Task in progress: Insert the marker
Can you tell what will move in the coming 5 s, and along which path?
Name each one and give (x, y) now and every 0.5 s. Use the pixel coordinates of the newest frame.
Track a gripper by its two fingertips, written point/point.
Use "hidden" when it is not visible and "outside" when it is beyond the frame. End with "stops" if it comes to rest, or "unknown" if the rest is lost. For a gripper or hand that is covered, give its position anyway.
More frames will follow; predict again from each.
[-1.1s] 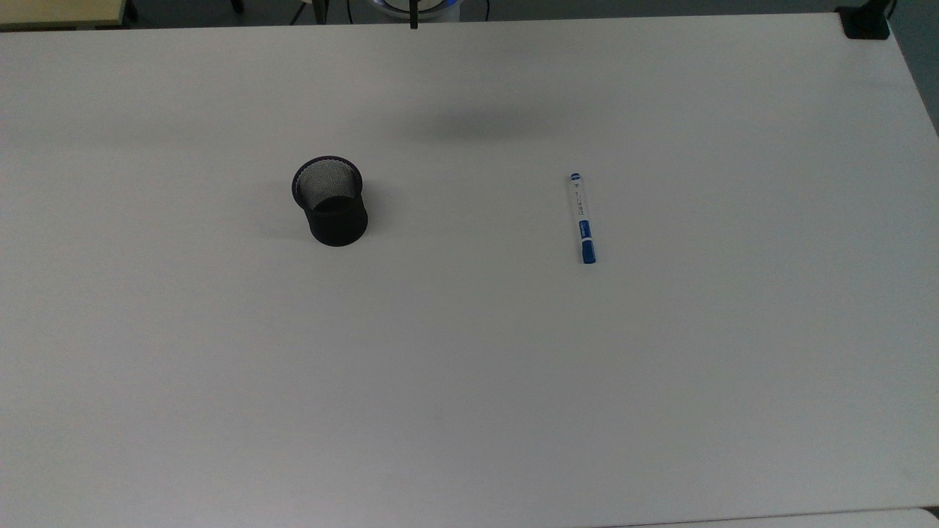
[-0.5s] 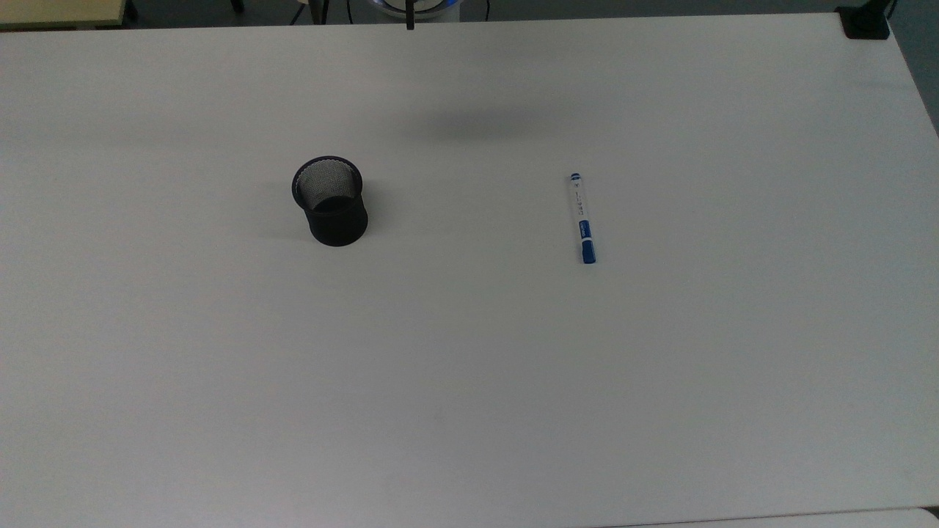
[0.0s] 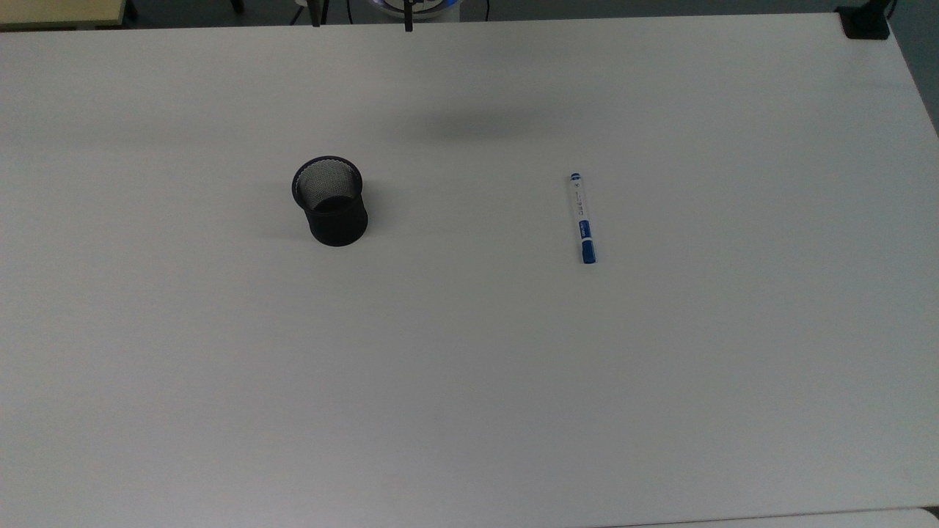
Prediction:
blue and white marker: (582, 219) (582, 219) (582, 219) (582, 219) (582, 219) (582, 219) (584, 219) (588, 222) (577, 223) (491, 200) (363, 170)
black two-finger gripper: (315, 26)/(409, 31) (332, 40)/(422, 42) (393, 84)/(474, 78) (458, 138)/(530, 132) (519, 190)/(582, 190) (540, 221)/(599, 221) (567, 243)/(603, 244) (585, 252)/(599, 252) (569, 253)/(585, 254) (473, 228)/(491, 231) (336, 191)/(355, 195)

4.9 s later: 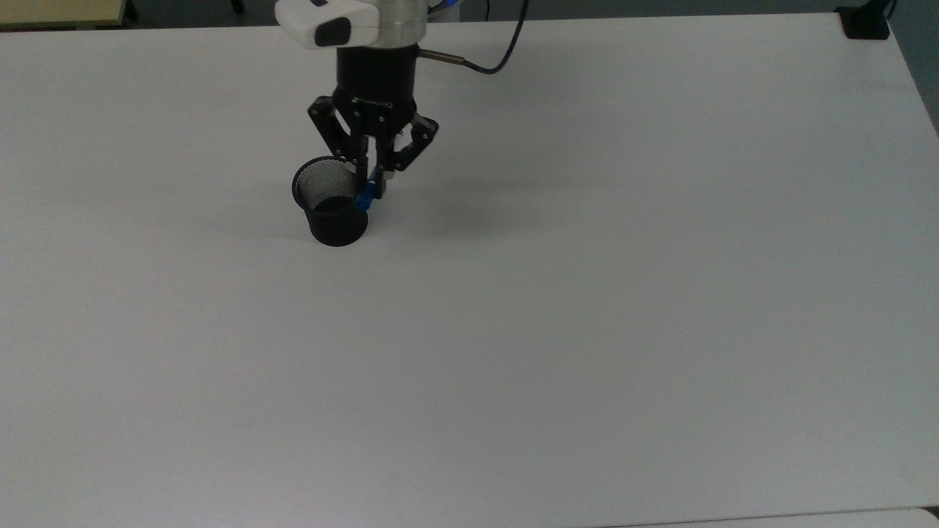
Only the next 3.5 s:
blue and white marker: (384, 172) (313, 167) (319, 178) (328, 199) stops
black two-finger gripper: (359, 194)/(379, 198) (282, 186)/(301, 189) (289, 195)/(308, 198) (297, 210)/(319, 212) (282, 203)/(343, 209) (311, 159)/(396, 172) (347, 82)/(436, 93) (335, 34)/(427, 41)

